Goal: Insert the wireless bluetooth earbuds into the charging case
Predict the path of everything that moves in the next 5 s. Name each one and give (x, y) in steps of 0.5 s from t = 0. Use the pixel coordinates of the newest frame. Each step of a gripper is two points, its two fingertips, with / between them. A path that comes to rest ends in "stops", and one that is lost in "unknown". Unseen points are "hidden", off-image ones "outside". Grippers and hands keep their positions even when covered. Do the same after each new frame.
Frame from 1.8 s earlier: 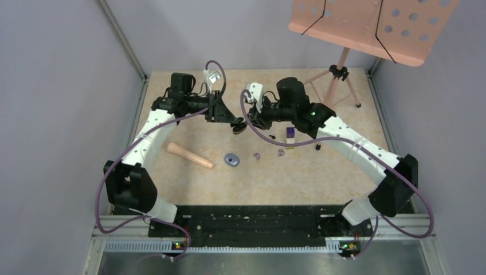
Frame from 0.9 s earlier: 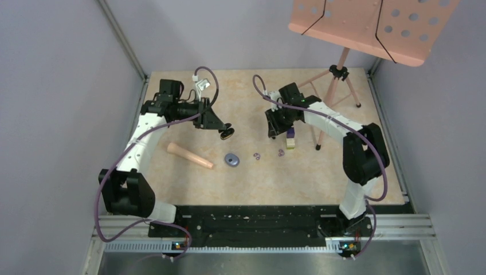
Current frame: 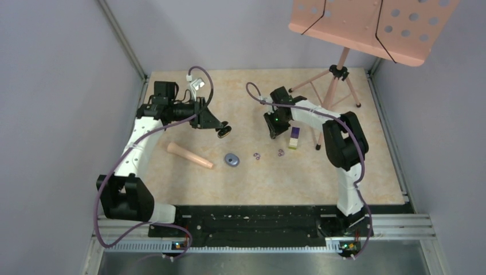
black earbud: (272, 137) hidden hidden (275, 173) stops
robot's right gripper: (272, 137)/(274, 136) (273, 144)/(274, 142) (277, 161)/(277, 159) (276, 175)/(274, 171) (280, 160)/(281, 154) (277, 168)/(280, 165) (275, 171)/(278, 166) (278, 171)/(277, 164) (277, 169)/(281, 162) (278, 173)/(282, 168) (277, 174)/(280, 170)

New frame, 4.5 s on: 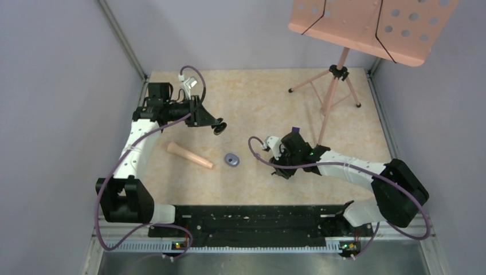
black charging case: (219, 127) (219, 127) (219, 127) (219, 127) (219, 128) (225, 127) (237, 121) (247, 116) (247, 112) stops
black earbud: (275, 173) (274, 172) (273, 171) (273, 170) (273, 169) hidden hidden (258, 108) (255, 106) stops
robot's left gripper: (216, 122)/(218, 122) (215, 122)/(217, 122) (215, 122)/(217, 122) (215, 122)/(217, 122) (214, 122)/(217, 122) (224, 123)/(227, 123) (245, 115)/(248, 116) (242, 114)/(245, 115) (242, 107)/(245, 109) stops
robot's right gripper: (278, 173)/(281, 168) (277, 174)/(280, 170) (274, 172)/(277, 168) (275, 172)/(277, 168) (276, 170)/(277, 168) (274, 134)/(275, 131) (266, 114)/(266, 111) (261, 106)/(261, 104) (258, 106)/(257, 104) stops

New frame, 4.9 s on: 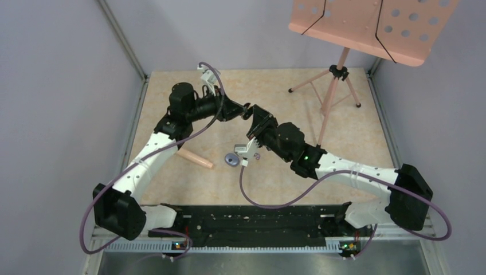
black charging case: (247, 112) (245, 112) (244, 111) (244, 111) (243, 111) (241, 110) (239, 109) stops
robot's left gripper: (243, 107)/(246, 109) (241, 108)/(243, 108) (241, 108)/(243, 108) (239, 107)/(241, 106) (240, 106)/(241, 106) (238, 106)/(240, 104) (235, 106)/(237, 104) (234, 105)/(236, 104) (234, 105)/(236, 103) stops
robot's right gripper: (255, 108)/(254, 106) (255, 104)/(255, 102) (253, 105)/(252, 104) (253, 106)/(252, 104) (252, 105)/(251, 104) (247, 107)/(246, 106) (245, 107)/(243, 106) (246, 99)/(245, 98) (247, 98)/(246, 97) (246, 97)/(245, 96) (245, 92)/(243, 91)

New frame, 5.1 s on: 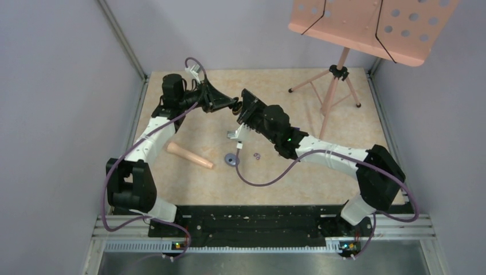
black charging case: (237, 106) (237, 106) (236, 106) (236, 106) (235, 105) (235, 106) (234, 105) (234, 105) (234, 105) (232, 107) (226, 111)
robot's right gripper: (245, 92)/(244, 91) (246, 99)/(244, 98) (245, 99)/(243, 98) (243, 98)/(241, 97) (243, 97)/(242, 96) (240, 101)/(239, 100) (239, 97)/(238, 96) (240, 97)/(239, 96) (240, 95)/(239, 94) (241, 95)/(240, 94) (249, 94)/(247, 92)

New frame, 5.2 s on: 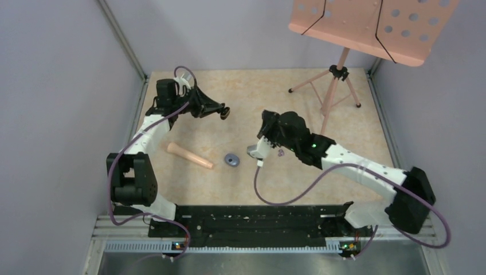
black charging case: (224, 112) (209, 109) (205, 106) (204, 104) (204, 103) (202, 108) (198, 113) (195, 117) (194, 119) stops
robot's left gripper: (219, 108)/(221, 106) (204, 106)/(206, 103) (198, 101)/(201, 99) (198, 101)/(201, 99) (199, 99)/(201, 97) (198, 106)/(200, 104) (192, 109)/(195, 108) (189, 113)/(192, 112) (188, 116)/(191, 114) stops
robot's right gripper: (265, 113)/(264, 111) (307, 173)/(305, 172) (300, 172)/(298, 171) (294, 166)/(289, 164) (278, 153)/(275, 146) (260, 153)/(261, 151) (254, 146)/(257, 144) (262, 147)/(266, 146) (263, 152)/(267, 152) (263, 158)/(268, 158) (257, 157)/(262, 157)

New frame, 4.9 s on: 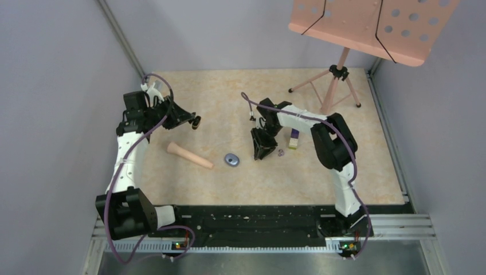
black charging case: (196, 122) (195, 122) (194, 123) (194, 124) (193, 124) (194, 124) (195, 125) (200, 126) (222, 121) (238, 117) (231, 115)
black earbud: hidden hidden (263, 153) (262, 154) (261, 155) (261, 151) (262, 144) (262, 134) hidden hidden hidden
robot's left gripper: (190, 118)/(193, 116) (190, 117)/(193, 116) (189, 119)/(192, 118) (189, 120)/(192, 118) (188, 120)/(191, 119) (188, 121)/(191, 120) (188, 122)/(191, 120) (197, 123)/(199, 122) (232, 117)/(235, 117) (239, 110)/(242, 110) (225, 110)/(228, 109)
robot's right gripper: (256, 159)/(260, 159) (262, 146)/(265, 143) (262, 150)/(265, 146) (263, 152)/(265, 149) (264, 155)/(265, 153) (262, 157)/(264, 155) (263, 156)/(264, 155) (264, 131)/(265, 128) (256, 113)/(257, 109) (255, 110)/(256, 109) (265, 117)/(266, 116)

